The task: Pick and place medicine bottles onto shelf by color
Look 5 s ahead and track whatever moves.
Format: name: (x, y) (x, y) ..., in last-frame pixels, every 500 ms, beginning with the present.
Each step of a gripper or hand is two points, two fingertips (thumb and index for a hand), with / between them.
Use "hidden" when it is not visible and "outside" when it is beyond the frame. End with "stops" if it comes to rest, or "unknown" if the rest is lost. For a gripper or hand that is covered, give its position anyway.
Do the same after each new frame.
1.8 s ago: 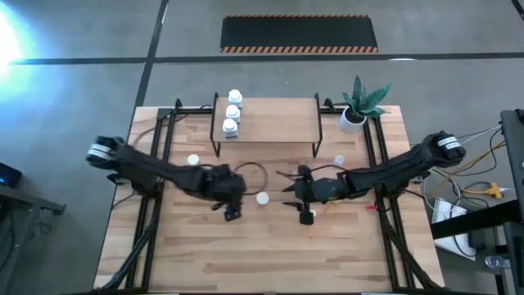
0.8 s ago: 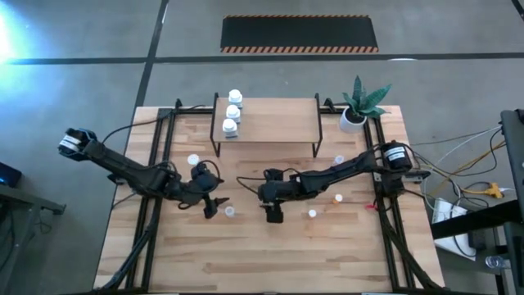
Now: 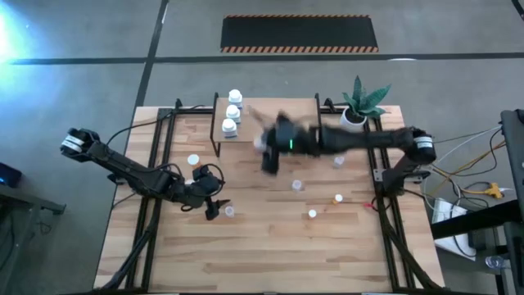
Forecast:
orange pill bottle with white cap: (260, 145) (260, 95) (261, 100) stops
orange pill bottle with white cap: (192, 187) (192, 187) (192, 187) (192, 187) (192, 187) (192, 187) (193, 187) (195, 189) (202, 194) (205, 203) (204, 213)
human hand: outside (296, 286)/(303, 280) (295, 280)/(302, 274) (300, 275)/(307, 270) outside outside outside outside outside outside outside
robot's left gripper: (225, 183)/(230, 199) (232, 182)/(235, 200) (232, 182)/(235, 199) (232, 183)/(235, 200) (197, 187)/(201, 204) (179, 184)/(189, 197) (184, 177)/(196, 188) (187, 183)/(200, 193) (199, 188)/(208, 199) (206, 193)/(210, 200) (205, 198)/(207, 202)
robot's right gripper: (255, 143)/(258, 133) (257, 96)/(261, 89) (258, 103)/(262, 94) (258, 102)/(264, 90) (262, 119)/(267, 105) (265, 170)/(266, 156) (266, 179)/(266, 166) (266, 180)/(266, 167) (266, 184)/(266, 171) (267, 185)/(267, 172) (268, 187)/(268, 175)

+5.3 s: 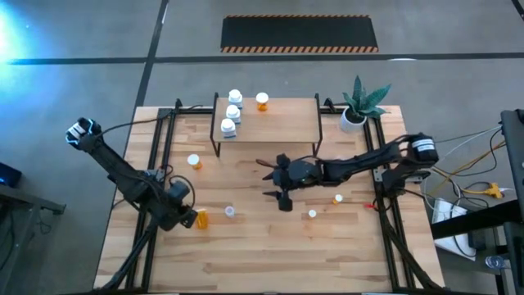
orange pill bottle with white cap: (202, 218) (206, 218) (203, 218) (206, 201) (231, 180) (243, 179) (243, 181) (242, 182) (242, 183) (245, 170) (256, 135)
small clear bottle: (230, 212) (230, 212) (230, 212) (230, 212) (230, 212) (229, 221) (224, 248) (222, 267) stops
robot's left gripper: (188, 212)/(193, 215) (191, 212)/(205, 212) (198, 216)/(211, 217) (203, 204)/(208, 207) (232, 175)/(236, 181) (245, 173)/(247, 179) (248, 177)/(251, 189) (236, 174)/(239, 190) (220, 183)/(223, 198) (218, 181)/(223, 195) (223, 184)/(228, 198)
robot's right gripper: (262, 192)/(261, 180) (264, 193)/(263, 181) (267, 194)/(267, 182) (276, 191)/(277, 179) (272, 187)/(273, 176) (269, 186)/(270, 175) (262, 190)/(263, 179) (251, 196)/(252, 180) (237, 190)/(240, 175) (241, 179)/(243, 171) (256, 126)/(260, 119)

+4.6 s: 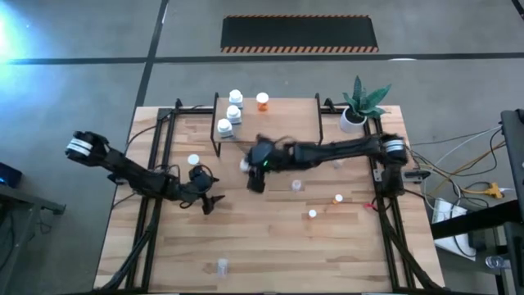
orange pill bottle with white cap: (246, 166) (259, 127) (262, 118) stops
robot's left gripper: (219, 181)/(224, 196) (224, 184)/(229, 198) (225, 185)/(231, 199) (225, 184)/(231, 197) (218, 196)/(222, 210) (187, 169)/(198, 181) (186, 154)/(200, 162) (187, 155)/(200, 164) (189, 163)/(197, 169) (193, 174)/(196, 178) (189, 166)/(199, 175)
robot's right gripper: (244, 167)/(246, 159) (258, 122)/(262, 115) (257, 118)/(264, 109) (256, 117)/(265, 103) (252, 142)/(258, 125) (255, 175)/(258, 159) (258, 197)/(258, 180) (260, 208)/(259, 189) (260, 209)/(259, 190) (268, 210)/(268, 192) (268, 210)/(267, 191)

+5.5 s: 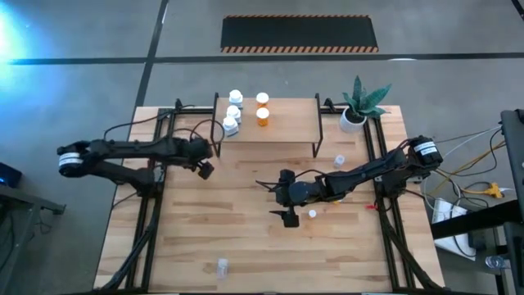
orange pill bottle with white cap: (195, 161) (196, 166) hidden (232, 197) (237, 201) (242, 205) (245, 207) (245, 206) (245, 206) (244, 204) (243, 202)
robot's left gripper: (192, 155)/(206, 166) (191, 160)/(205, 171) (194, 163)/(204, 171) (217, 187)/(223, 195) (253, 194)/(257, 203) (261, 192)/(264, 203) (224, 189)/(228, 199) (232, 195)/(234, 205) (240, 198)/(240, 209) (245, 195)/(244, 210) (251, 196)/(251, 205)
robot's right gripper: (269, 211)/(268, 193) (269, 212)/(268, 193) (269, 212)/(268, 193) (278, 220)/(277, 202) (281, 218)/(281, 200) (279, 216)/(279, 199) (258, 216)/(260, 199) (242, 217)/(247, 202) (250, 216)/(252, 206) (248, 209)/(250, 200) (248, 209)/(250, 199)

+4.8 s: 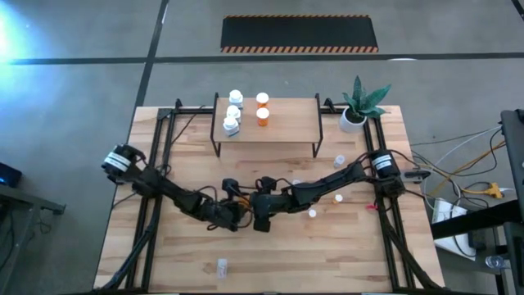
orange pill bottle with white cap: (244, 202) (242, 201) (236, 194) (235, 193) (236, 196) (236, 199) (237, 202) (237, 204) (236, 204) hidden hidden
robot's left gripper: (249, 194)/(249, 207) (248, 196)/(249, 202) (240, 188)/(242, 195) (242, 187)/(244, 195) (243, 193)/(245, 201) (243, 197)/(244, 204) (244, 199)/(245, 207) (244, 202)/(244, 209) (245, 200)/(244, 211) (238, 188)/(238, 206) (231, 176)/(234, 193)
robot's right gripper: (248, 209)/(250, 199) (249, 213)/(250, 198) (253, 204)/(255, 189) (255, 202)/(257, 187) (258, 207)/(255, 192) (257, 201)/(249, 191) (250, 206)/(239, 197) (243, 208)/(231, 200) (242, 206)/(235, 201) (253, 203)/(248, 195) (264, 149)/(264, 138)

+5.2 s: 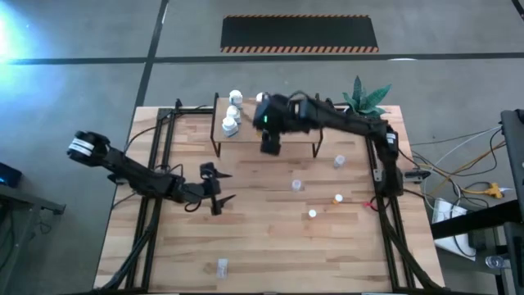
robot's left gripper: (232, 177)/(235, 194) (235, 179)/(239, 196) (236, 179)/(239, 196) (236, 179)/(239, 196) (229, 180)/(233, 198) (219, 188)/(223, 206) (198, 217)/(207, 231) (208, 256)/(221, 261) (215, 258)/(229, 261) (214, 262)/(225, 264) (216, 263)/(224, 265)
robot's right gripper: (262, 132)/(264, 122) (262, 131)/(265, 121) (259, 132)/(263, 119) (262, 128)/(266, 113) (270, 158)/(273, 147) (266, 202)/(267, 190) (259, 217)/(258, 205) (256, 224)/(256, 212) (264, 228)/(264, 216) (266, 228)/(266, 216) (268, 226)/(269, 215)

